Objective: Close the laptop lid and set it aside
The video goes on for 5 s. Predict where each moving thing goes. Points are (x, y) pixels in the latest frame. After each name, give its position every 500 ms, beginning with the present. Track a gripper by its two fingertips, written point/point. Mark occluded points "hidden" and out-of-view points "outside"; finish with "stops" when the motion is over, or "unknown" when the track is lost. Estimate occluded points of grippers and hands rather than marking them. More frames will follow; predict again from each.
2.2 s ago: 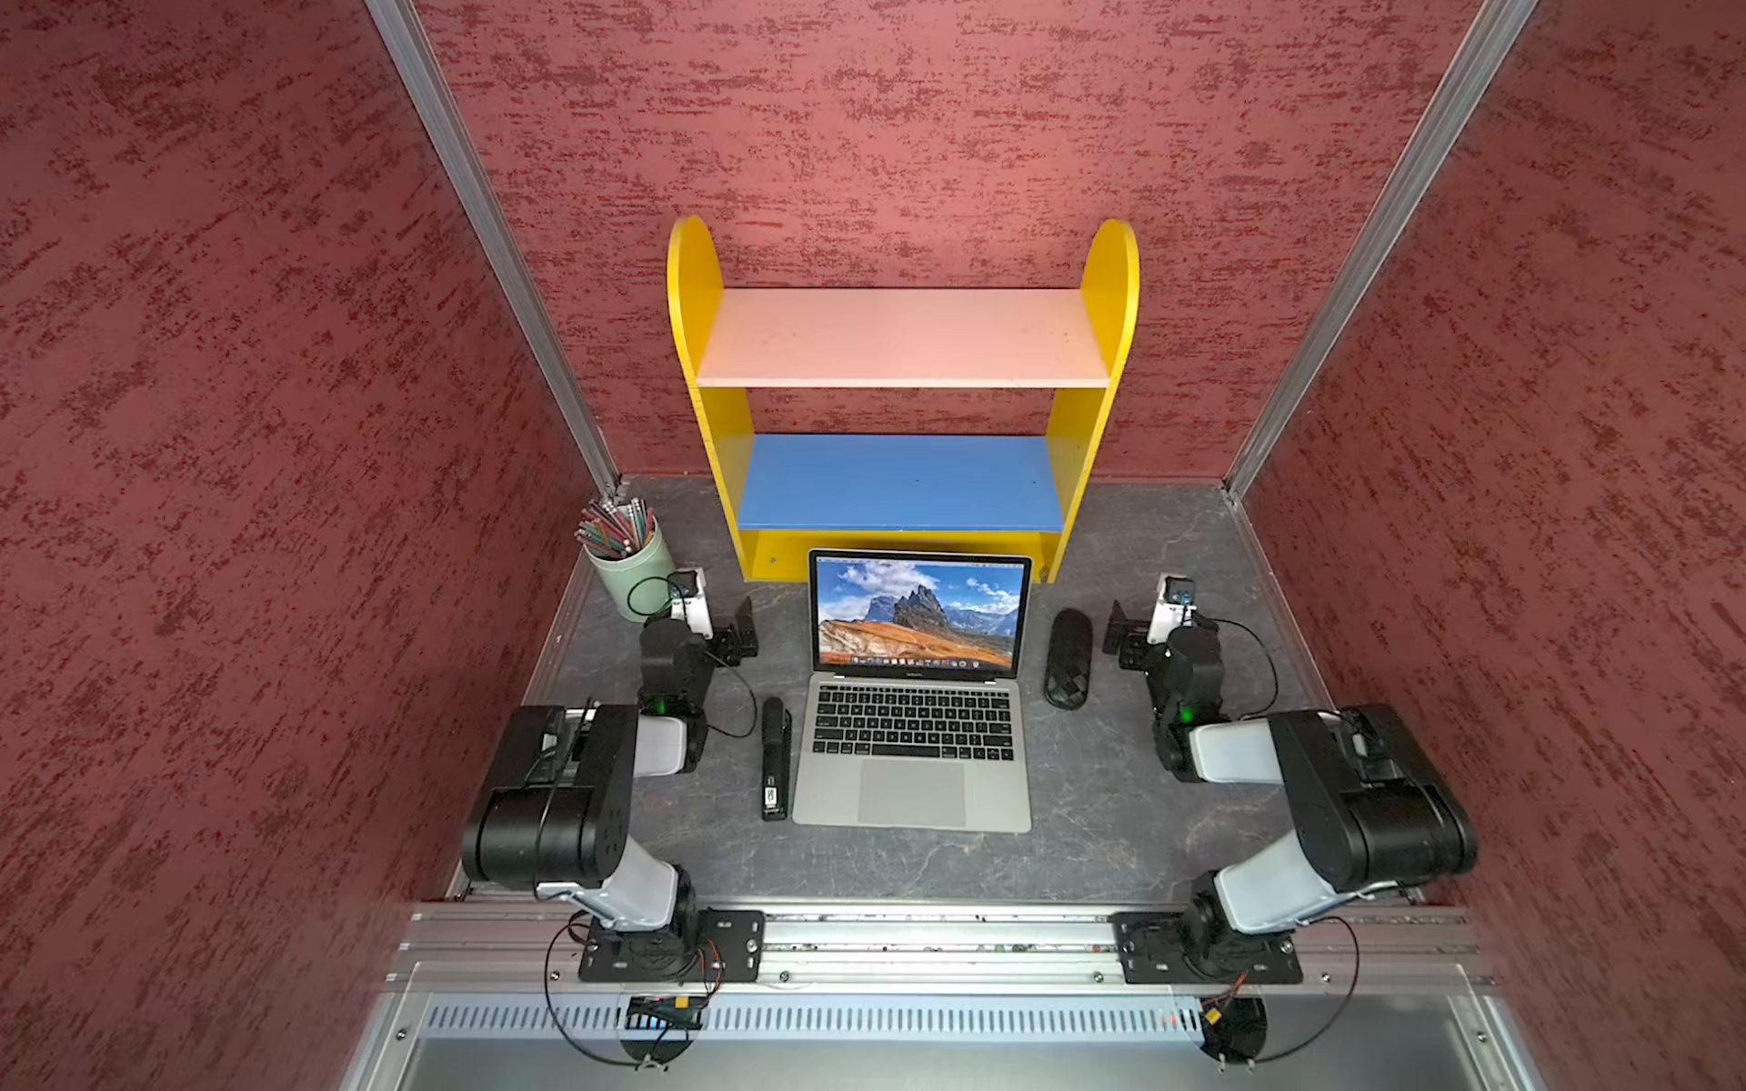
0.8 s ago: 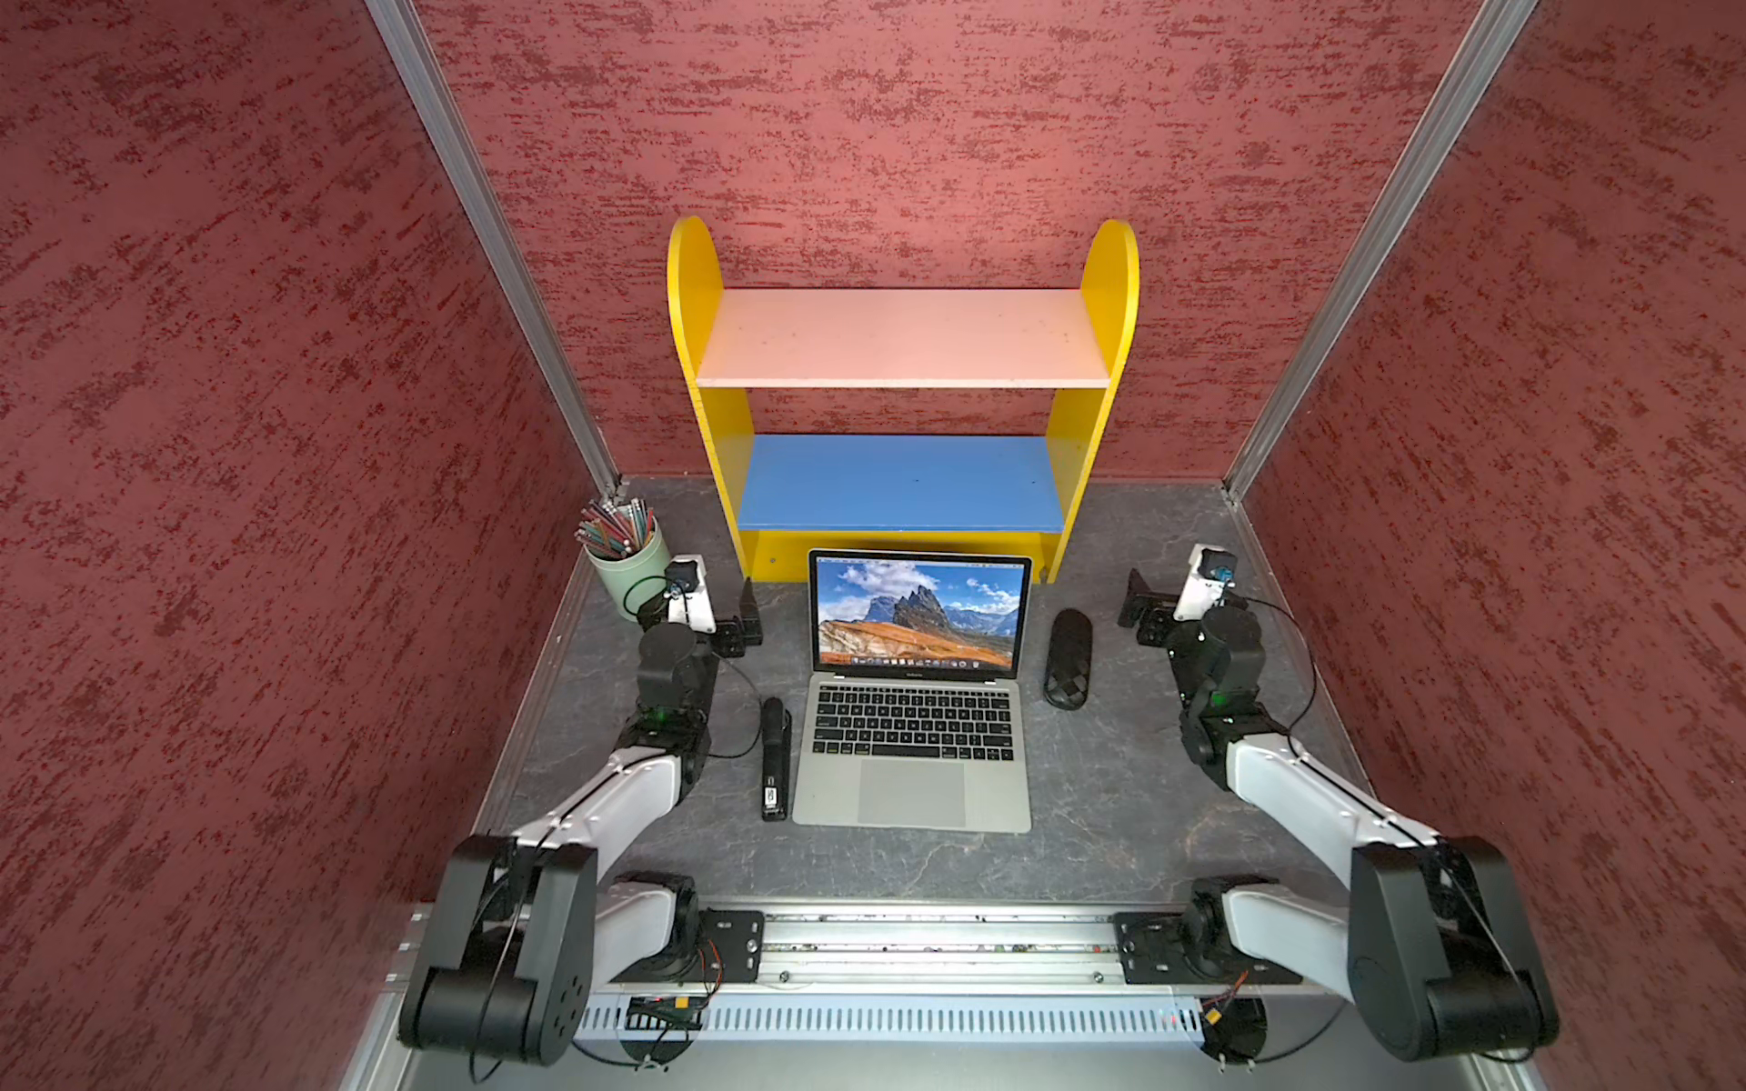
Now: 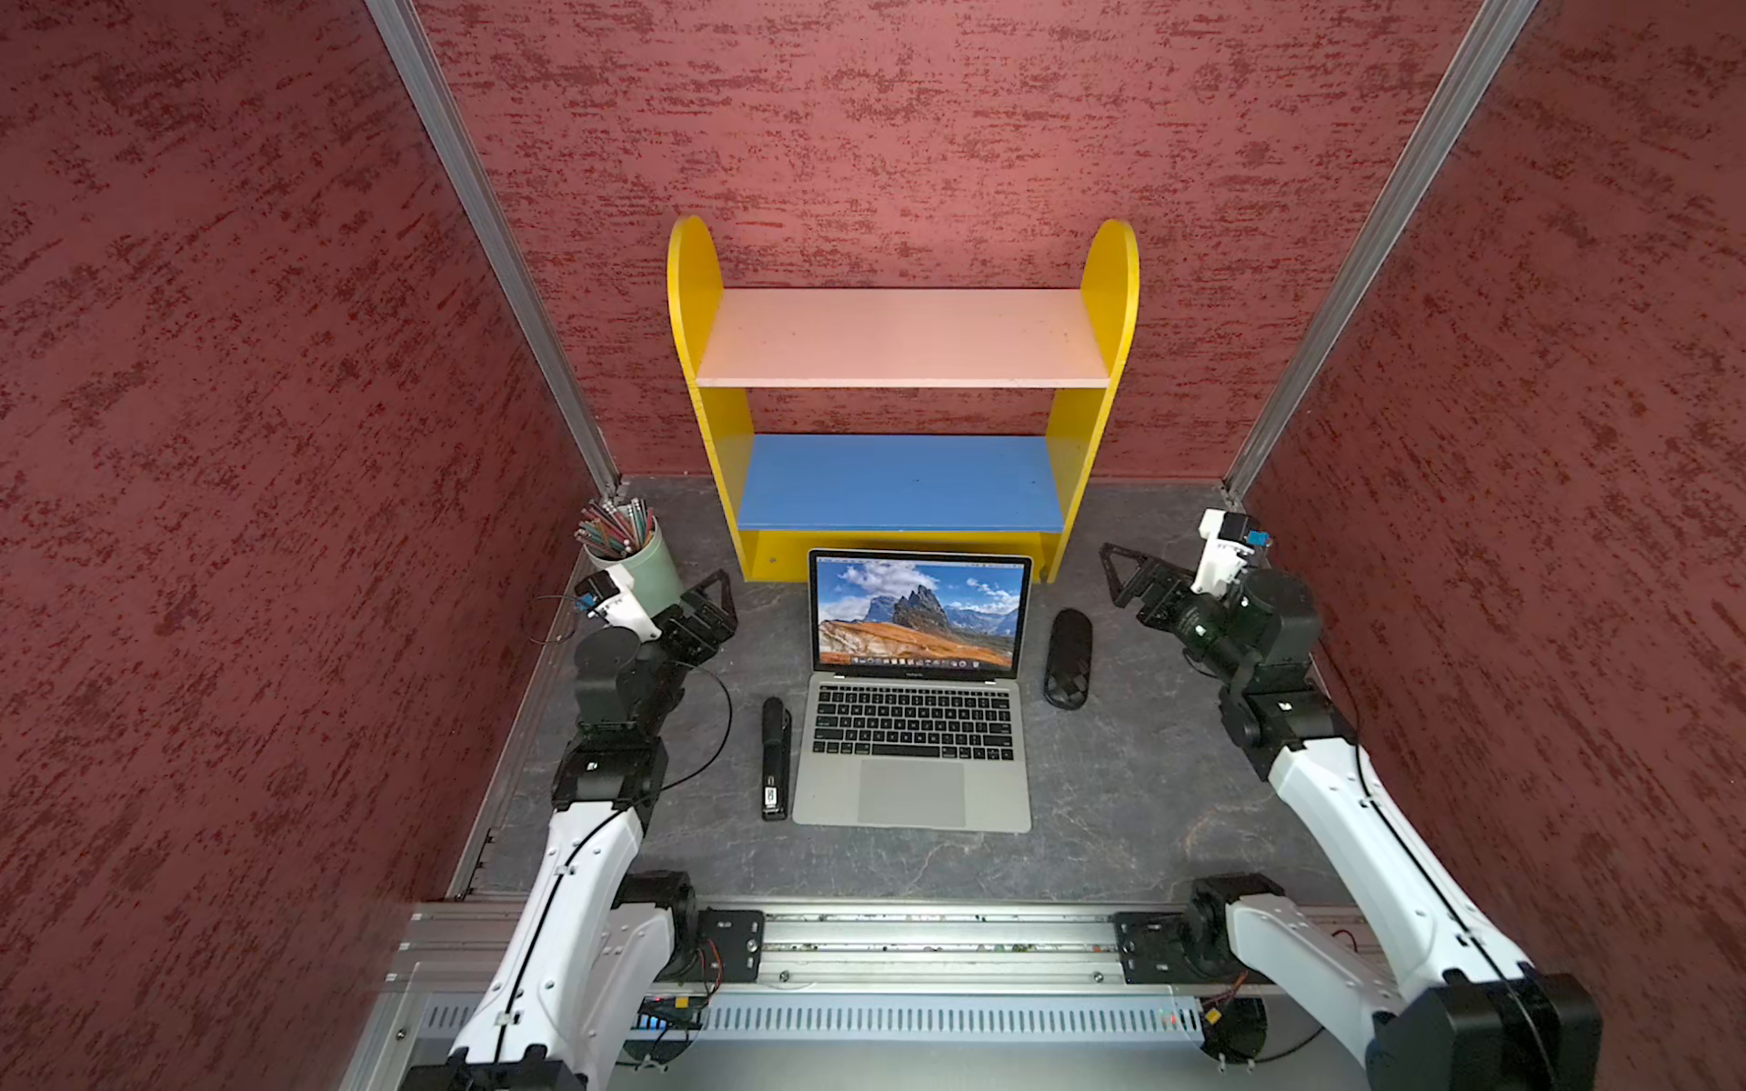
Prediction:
robot's left gripper: (678, 606)/(723, 574) (720, 603)/(757, 574) (733, 607)/(770, 579) stops
robot's right gripper: (1104, 547)/(1147, 563) (1056, 527)/(1095, 526) (980, 515)/(1022, 503) (924, 518)/(969, 505) (910, 528)/(954, 517) (907, 540)/(951, 528) (895, 550)/(936, 535) (883, 571)/(920, 550) (880, 577)/(913, 554) (879, 590)/(911, 563) (876, 602)/(907, 572)

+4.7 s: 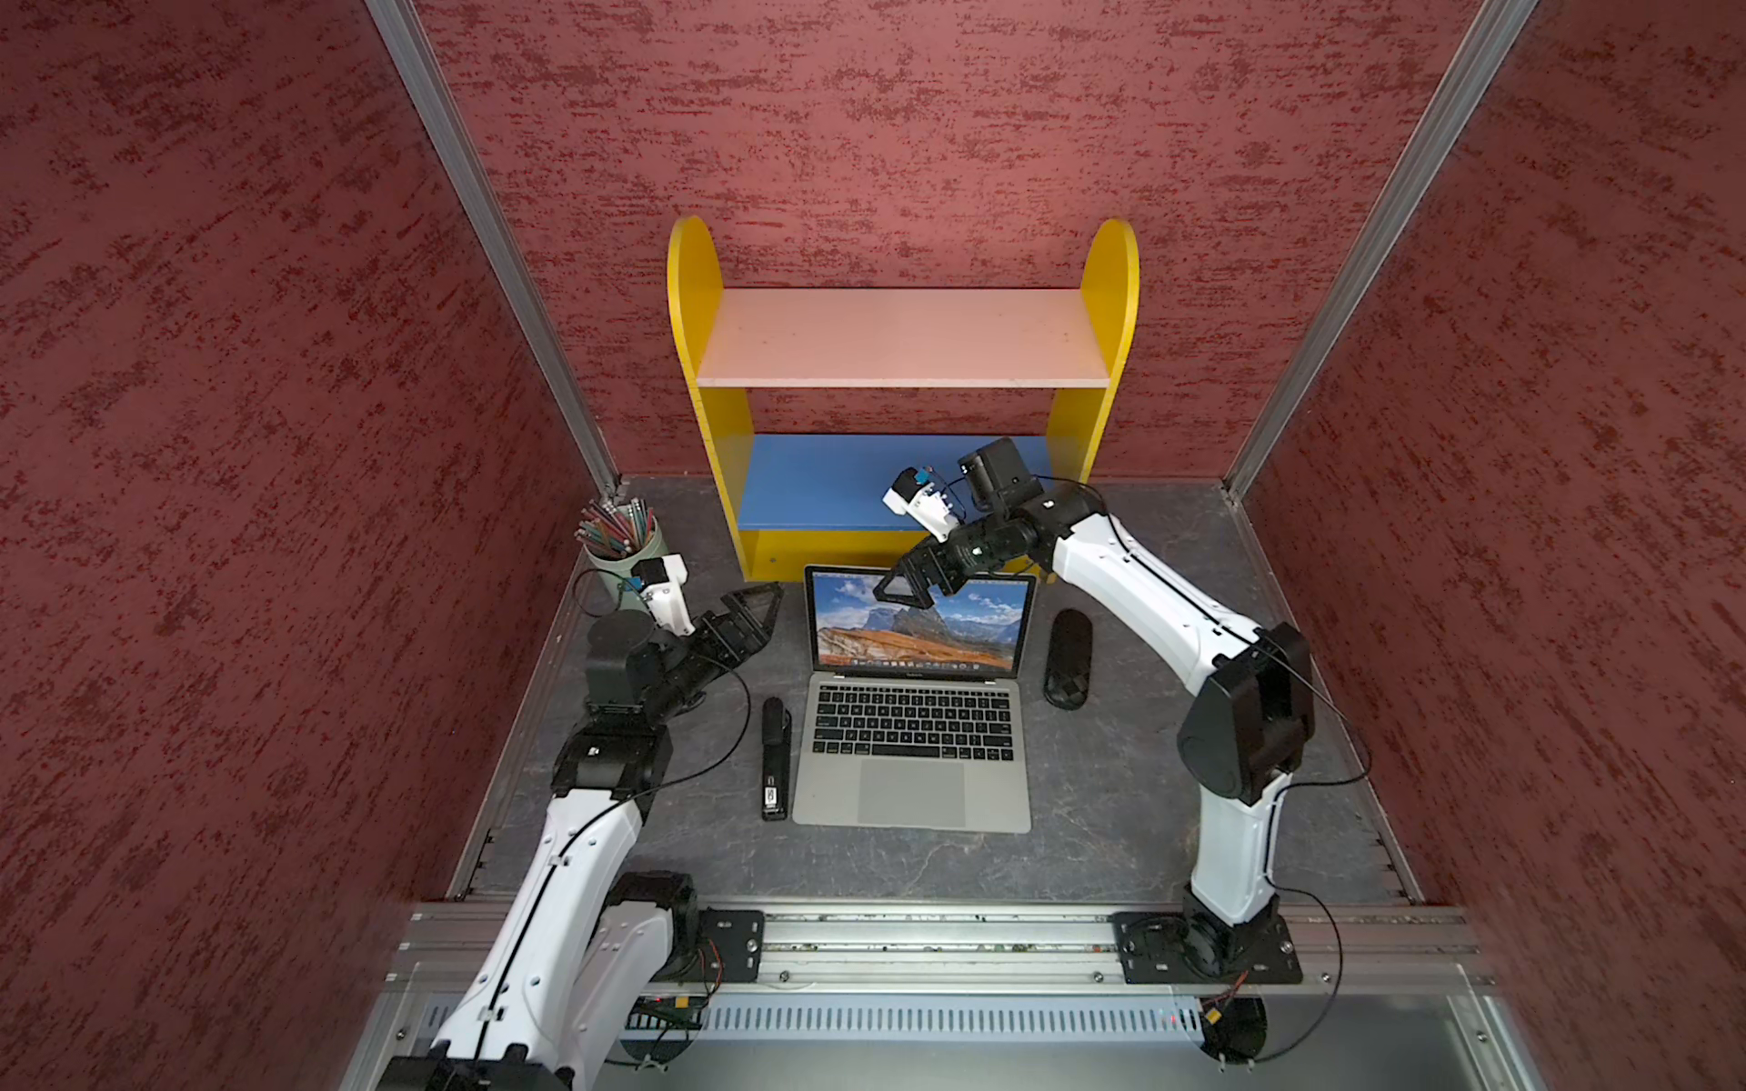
silver laptop: (914, 701) (914, 706) (914, 711) (914, 716) (914, 725) (914, 736) (914, 748) stops
robot's right gripper: (878, 594)/(911, 566) (875, 607)/(907, 576) (874, 623)/(904, 588) (874, 639)/(904, 601) (874, 656)/(903, 616) (876, 675)/(905, 635) (884, 698)/(915, 661) (889, 715)/(922, 680) (893, 725)/(926, 691) (891, 732)/(924, 697) (890, 740)/(921, 702)

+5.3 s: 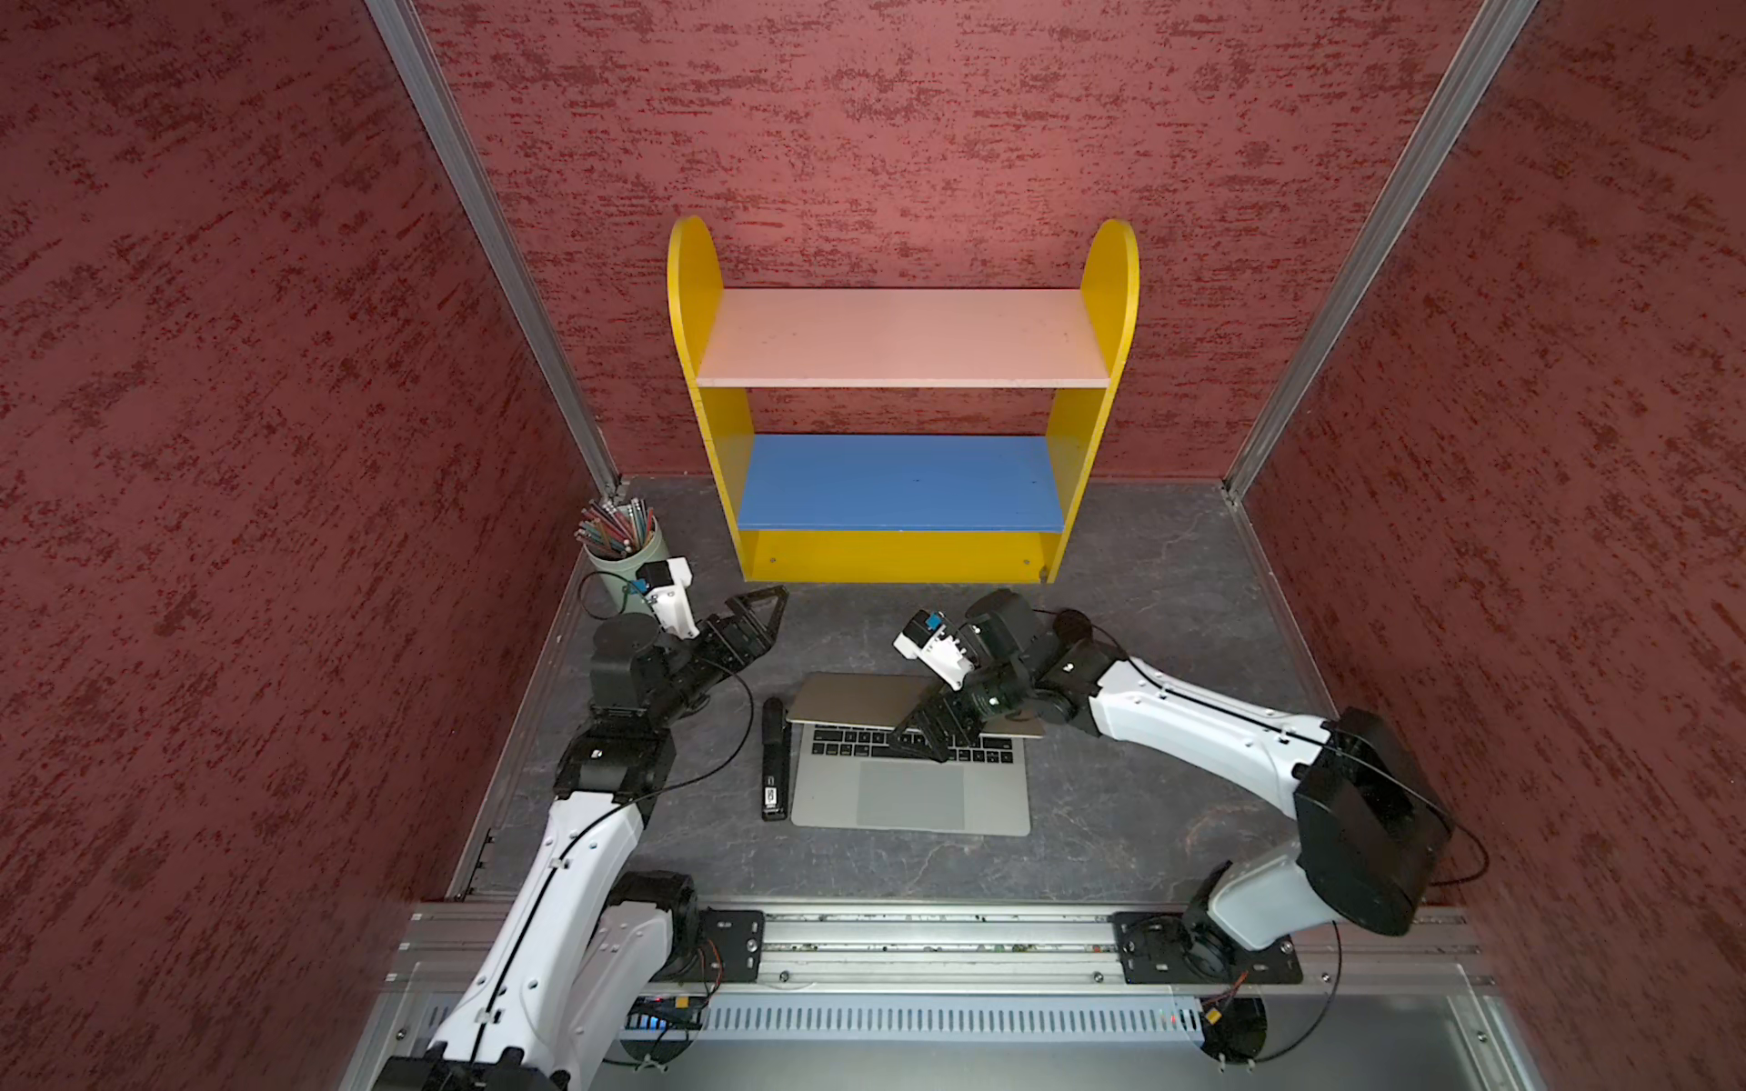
robot's left gripper: (746, 617)/(784, 592) (746, 617)/(785, 592) (748, 617)/(786, 592) (749, 618)/(787, 592) (749, 618)/(787, 592) (749, 618)/(788, 593) (749, 619)/(788, 593) (756, 620)/(794, 596) (836, 654)/(886, 644) (846, 721)/(909, 719) (811, 757)/(876, 747)
robot's right gripper: (889, 744)/(921, 705) (887, 748)/(917, 709) (887, 755)/(916, 717) (890, 774)/(921, 737) (891, 778)/(922, 741) (893, 785)/(925, 751) (892, 792)/(927, 760) (894, 798)/(931, 768) (920, 777)/(966, 749) (974, 792)/(1028, 777) (986, 786)/(1042, 783)

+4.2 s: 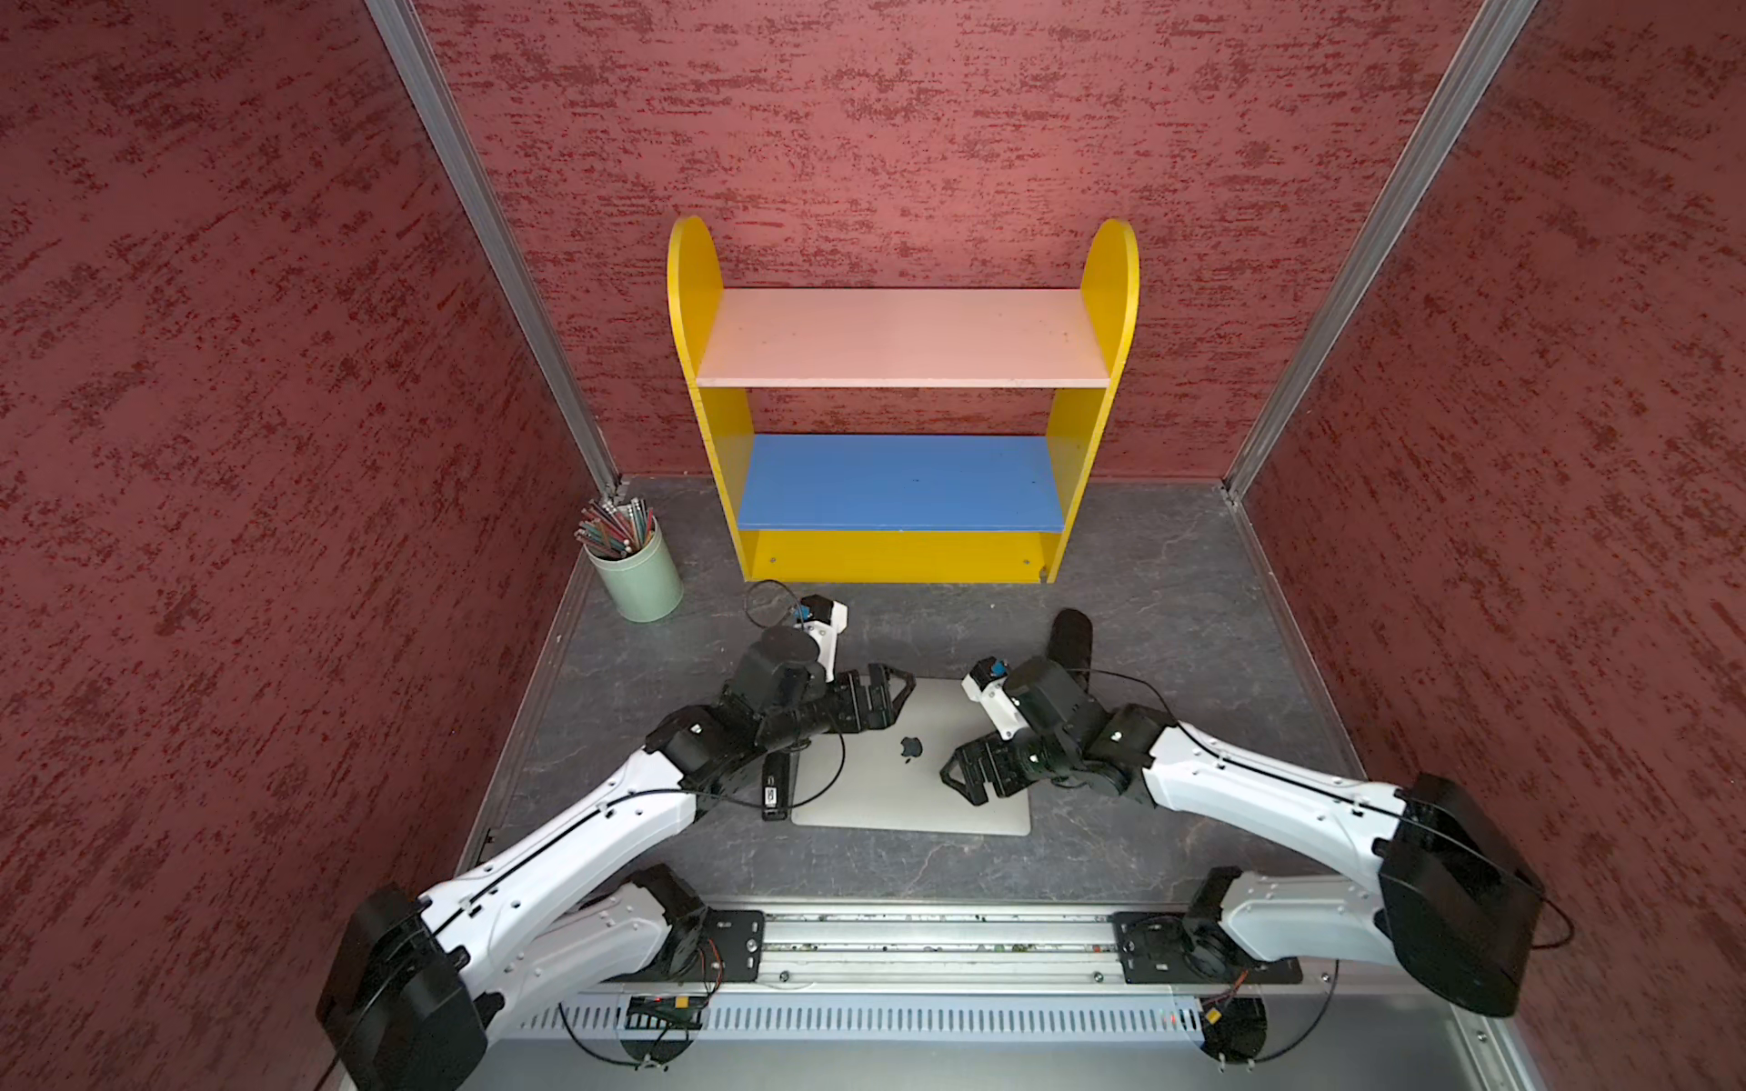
robot's left gripper: (855, 685)/(912, 681) (833, 733)/(897, 727) (801, 767)/(868, 757) (794, 777)/(861, 768) (797, 776)/(864, 766) (797, 776)/(863, 769) (798, 776)/(865, 771) (800, 773)/(861, 760) (827, 775)/(880, 760) stops
robot's right gripper: (942, 779)/(993, 755) (982, 787)/(1037, 779) (986, 784)/(1042, 783) (983, 780)/(1038, 780) (980, 779)/(1032, 786) (983, 781)/(1031, 793) (978, 782)/(1022, 798) (977, 773)/(1017, 794) (975, 770)/(1010, 794) (982, 773)/(1010, 793) (992, 769)/(1007, 782)

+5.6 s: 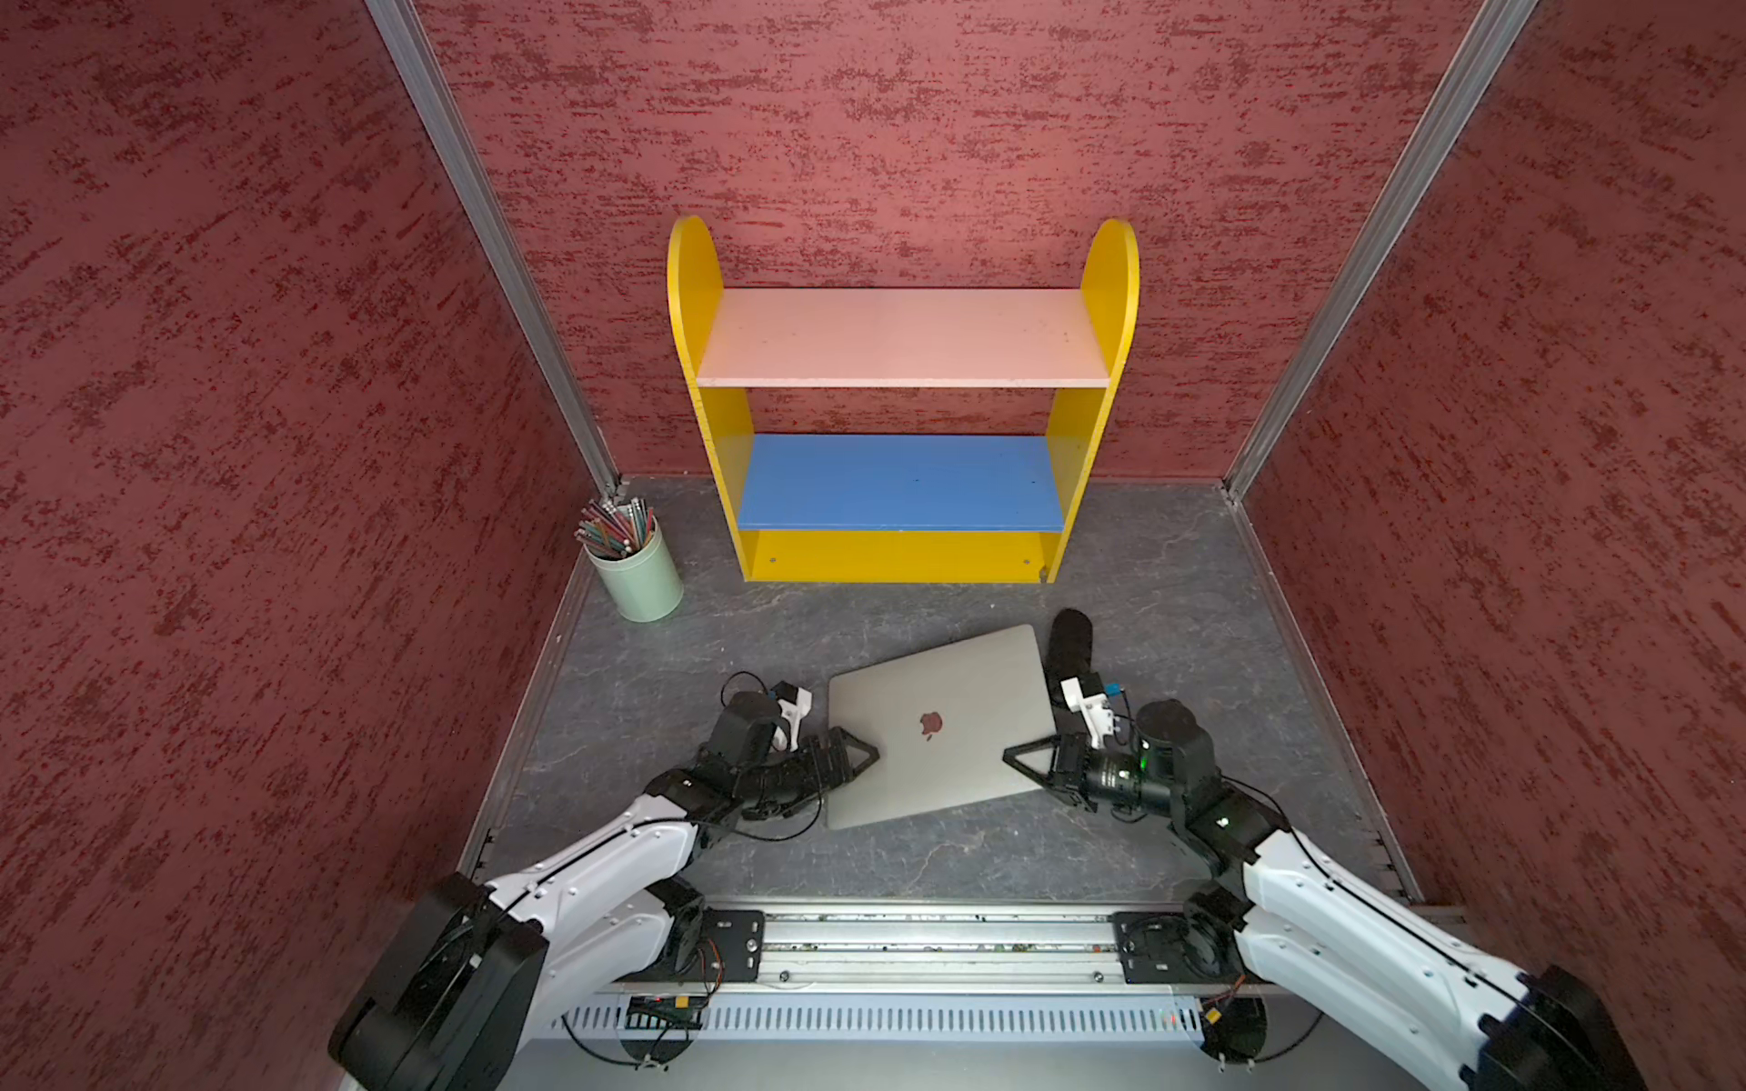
silver laptop: (936, 728) (949, 720) (960, 704) (957, 685) (955, 668) (949, 635) (944, 603) (938, 573) (934, 530) (925, 483) (914, 443)
robot's left gripper: (835, 782)/(878, 756) (845, 770)/(883, 745) (850, 762)/(883, 734) (860, 743)/(882, 717) (866, 723)/(877, 701) (860, 689)/(865, 673) (853, 653)/(856, 643) (846, 616)/(847, 608) (840, 577)/(841, 570) (830, 526)/(831, 518) (820, 484)/(821, 475)
robot's right gripper: (1002, 757)/(1006, 761) (1017, 750)/(1021, 754) (1027, 738)/(1030, 743) (1026, 725)/(1028, 730) (1024, 708)/(1025, 713) (1021, 677)/(1022, 682) (1017, 642)/(1018, 648) (1013, 615)/(1015, 624) (1011, 578)/(1014, 587) (1005, 528)/(1008, 538) (990, 488)/(995, 500)

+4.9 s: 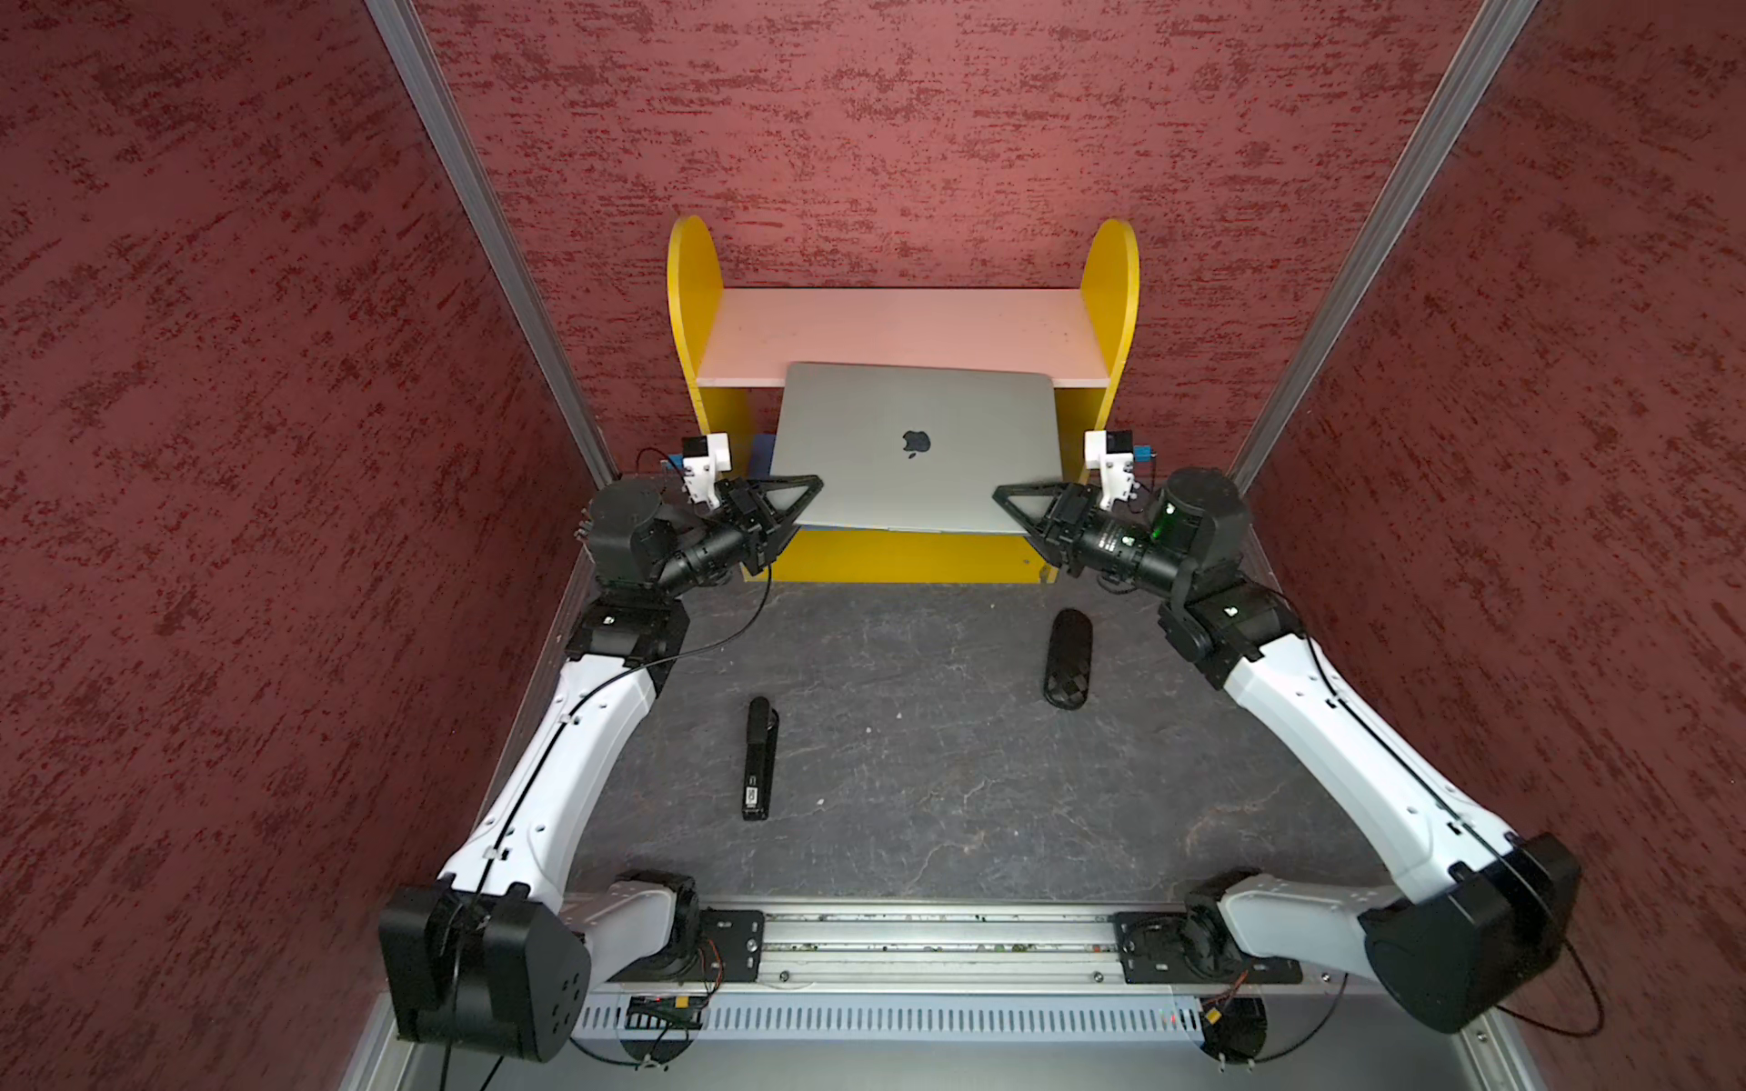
silver laptop: (917, 450) (905, 416) (898, 387) (898, 368) (897, 356) stops
robot's left gripper: (822, 492)/(822, 484) (815, 453)/(816, 444) (811, 424)/(811, 414) (815, 401)/(815, 389) (839, 394)/(841, 376) (856, 399)/(859, 369) (854, 404)/(860, 372) (831, 410)/(842, 383) (826, 432)/(838, 416) (832, 420)/(837, 415) (837, 417)/(840, 414)
robot's right gripper: (992, 495)/(997, 507) (976, 458)/(984, 472) (966, 428)/(974, 445) (958, 411)/(968, 430) (948, 389)/(958, 411) (957, 379)/(969, 406) (982, 381)/(995, 407) (1007, 407)/(1019, 426) (962, 433)/(972, 441) (924, 435)/(932, 439) (927, 429)/(934, 433)

